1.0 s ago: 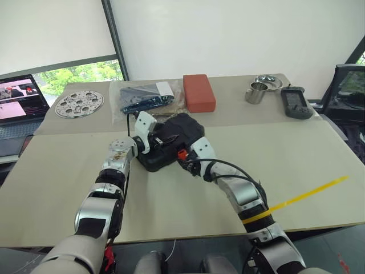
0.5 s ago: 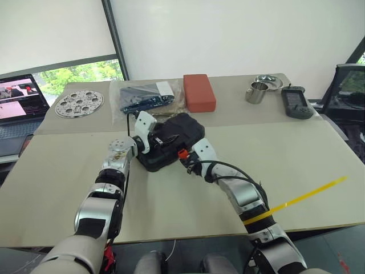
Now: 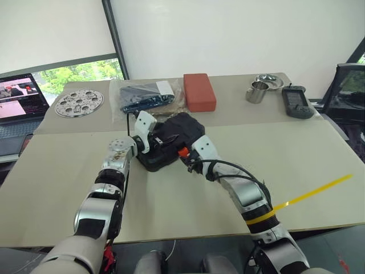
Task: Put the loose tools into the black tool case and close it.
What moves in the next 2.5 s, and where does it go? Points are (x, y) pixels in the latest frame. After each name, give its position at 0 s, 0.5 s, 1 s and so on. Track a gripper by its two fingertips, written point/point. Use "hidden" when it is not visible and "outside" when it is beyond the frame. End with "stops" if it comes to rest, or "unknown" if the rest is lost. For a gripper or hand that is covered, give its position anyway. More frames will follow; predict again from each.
orange case latch: (184, 152) (183, 151) (183, 152) (180, 151) (175, 149) (176, 149)
left gripper: (179, 135)/(164, 123) (180, 135)/(165, 124) (179, 136)/(164, 124) (177, 136)/(162, 124) (172, 136)/(157, 124) (161, 142)/(146, 128)
right gripper: (180, 156)/(186, 152) (177, 155)/(185, 150) (186, 157)/(190, 155) (183, 151)/(186, 150) (177, 150)/(181, 148) (201, 163)/(208, 158)

